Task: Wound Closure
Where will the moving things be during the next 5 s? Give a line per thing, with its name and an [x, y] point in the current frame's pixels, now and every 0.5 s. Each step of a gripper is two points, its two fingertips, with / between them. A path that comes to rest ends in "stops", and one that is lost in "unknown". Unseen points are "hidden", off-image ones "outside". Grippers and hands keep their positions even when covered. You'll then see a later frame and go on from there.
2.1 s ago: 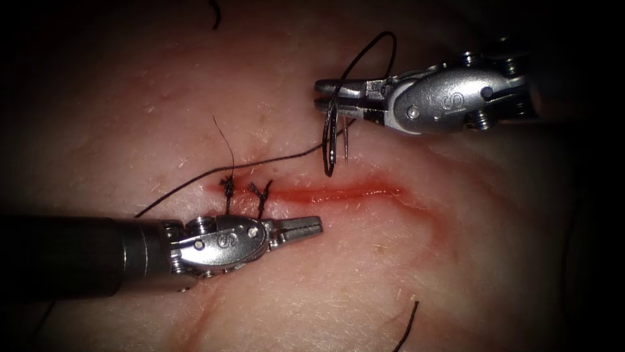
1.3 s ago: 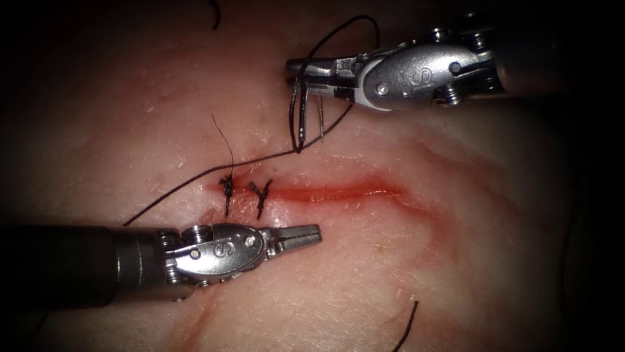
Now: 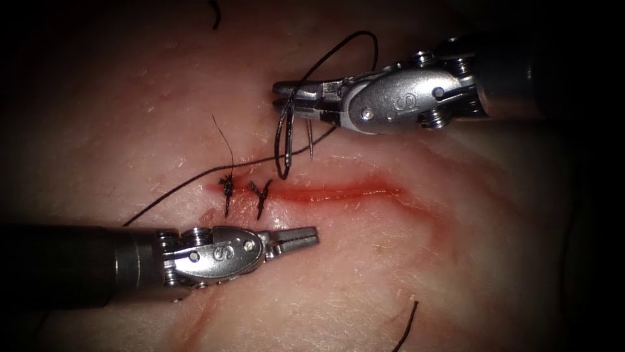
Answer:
curved suture needle: [295, 138] [290, 176] [289, 202] [293, 218] [298, 209] [302, 200] [301, 190] [300, 179] [301, 170] [305, 175] [305, 189]
black suture thread: [281, 136] [282, 157] [287, 169] [291, 174] [293, 170] [293, 165] [289, 155] [285, 145] [280, 133] [278, 125] [278, 127]
left gripper: [315, 231]/[317, 241] [306, 236]/[308, 245] [305, 239]/[307, 248] [307, 240]/[309, 250] [313, 235]/[315, 245] [318, 233]/[320, 243] [317, 239]/[318, 248] [315, 245]/[317, 254] [314, 249]/[315, 258] stops
right gripper: [273, 88]/[273, 105] [270, 126]/[271, 141] [273, 155]/[273, 170] [281, 173]/[281, 187] [287, 170]/[286, 185] [291, 164]/[289, 180] [288, 150]/[287, 166] [286, 136]/[285, 151] [284, 122]/[283, 135] [285, 125]/[281, 135] [282, 146]/[278, 155]

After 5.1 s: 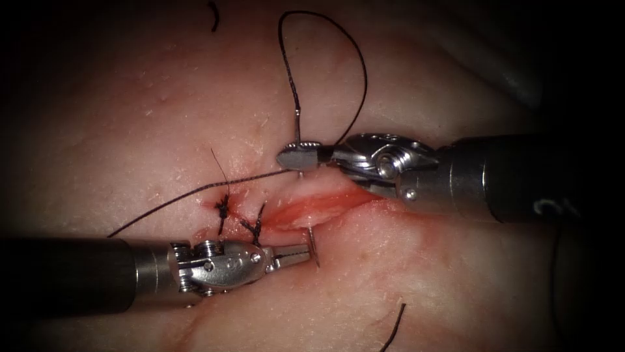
curved suture needle: [305, 192] [307, 192] [308, 192] [308, 186] [312, 196] [318, 217] [319, 221] [322, 211] [328, 211] [322, 215] [317, 220]
black suture thread: [278, 127] [271, 129] [268, 130] [266, 132] [264, 138] [260, 144] [259, 140] [279, 127] [294, 127] [288, 133] [281, 140]
left gripper: [310, 247]/[311, 257] [307, 247]/[309, 257] [306, 248]/[308, 257] [306, 248]/[308, 257] [306, 250]/[308, 258] [306, 251]/[307, 260] [305, 250]/[307, 263] [305, 237]/[314, 273] [318, 233]/[331, 289] [327, 242]/[336, 285] [336, 250]/[342, 280]
right gripper: [281, 151]/[277, 159] [285, 137]/[277, 166] [287, 123]/[278, 162] [281, 115]/[276, 138] [277, 135]/[273, 146] [277, 166]/[272, 176] [281, 173]/[277, 186] [302, 162]/[294, 195] [321, 159]/[314, 188] [321, 165]/[316, 190] [322, 172]/[318, 192]

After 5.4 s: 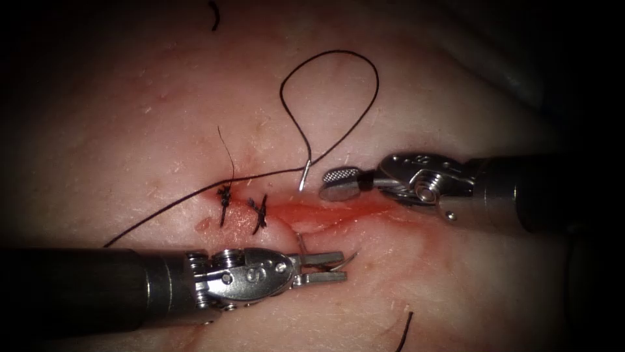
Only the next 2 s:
curved suture needle: [312, 223] [324, 249] [325, 262] [272, 256] [268, 270]
black suture thread: [276, 146] [283, 171] [280, 184] [245, 193] [210, 205]
left gripper: [343, 256]/[346, 277] [348, 258]/[349, 271] [345, 278]/[342, 293] [300, 332]/[300, 339] outside
right gripper: [323, 177]/[319, 194] [319, 185]/[316, 193] [318, 189]/[315, 197] [315, 196]/[312, 202] [314, 199]/[311, 206]

